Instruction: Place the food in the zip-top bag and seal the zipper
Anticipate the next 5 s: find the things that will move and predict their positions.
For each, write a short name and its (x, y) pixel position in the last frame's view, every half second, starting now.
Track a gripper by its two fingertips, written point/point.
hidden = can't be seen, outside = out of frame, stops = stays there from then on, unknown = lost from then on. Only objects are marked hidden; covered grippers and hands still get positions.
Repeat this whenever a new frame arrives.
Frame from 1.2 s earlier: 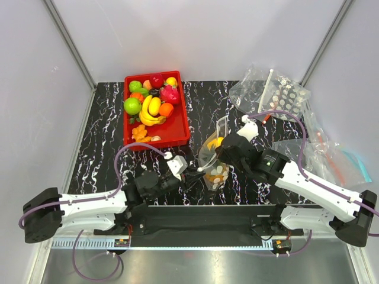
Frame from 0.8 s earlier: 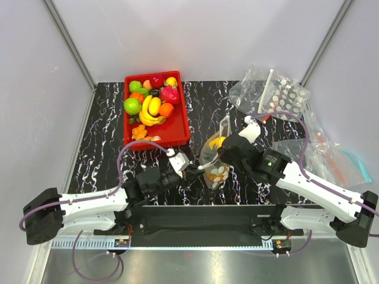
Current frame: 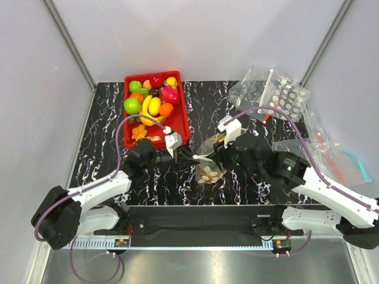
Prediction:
polka-dot zip-top bag with food: (213, 159) (215, 161) (215, 162) (214, 164) (213, 164) (212, 165) (211, 165) (209, 164) stops
yellow toy pepper: (222, 145) hidden hidden (225, 154) (224, 154) (223, 154) (222, 155) stops
orange toy fruit: (209, 173) (207, 175) (207, 175) (207, 175) (206, 176) (205, 176) (204, 176) (202, 175) (202, 175) (202, 176) (199, 179)
robot's left gripper: (200, 160)/(200, 161) (197, 162)/(197, 163) (196, 164)/(196, 165) (196, 164)/(196, 165) (196, 164)/(196, 165) (195, 164)/(196, 165) (194, 162)/(194, 163) (185, 155)/(185, 155) (188, 156)/(190, 162) (191, 157)/(192, 164) (191, 159)/(191, 159)
robot's right gripper: (212, 157)/(219, 151) (193, 171)/(195, 162) (194, 164)/(195, 154) (191, 165)/(192, 156) (190, 162)/(190, 159) (190, 163)/(190, 159) (189, 160)/(189, 160) (193, 152)/(193, 152) (193, 153)/(193, 153) (187, 156)/(187, 156) (186, 155)/(186, 155)

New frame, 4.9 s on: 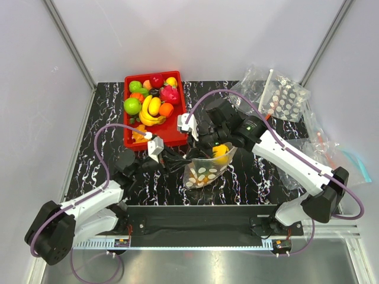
polka-dot zip-top bag with food: (207, 166) (202, 166) (194, 162) (187, 161) (184, 161) (184, 161) (184, 169) (184, 198) (180, 167) (187, 152) (188, 150)
yellow toy pepper: (221, 154) (216, 157) (208, 161) (202, 164) (197, 164) (197, 165) (199, 172) (199, 201) (196, 172) (198, 157) (198, 156)
orange toy fruit: (200, 179) (194, 178) (183, 172) (177, 170) (174, 170) (174, 170) (174, 178) (172, 216) (176, 175) (174, 160) (174, 159)
robot's left gripper: (191, 159)/(191, 159) (183, 155)/(183, 155) (169, 146)/(169, 146) (156, 139)/(156, 139) (157, 138)/(157, 138) (158, 139)/(158, 139) (155, 131)/(161, 134) (147, 125)/(157, 129) (139, 130)/(151, 134) (132, 131)/(147, 137) (133, 139)/(149, 149)
robot's right gripper: (187, 156)/(187, 156) (189, 153)/(189, 153) (197, 151)/(197, 151) (215, 158)/(215, 158) (213, 165)/(219, 154) (190, 155)/(195, 144) (188, 164)/(188, 164) (194, 179)/(194, 179) (178, 160)/(178, 160) (181, 129)/(196, 114) (222, 137)/(242, 131)

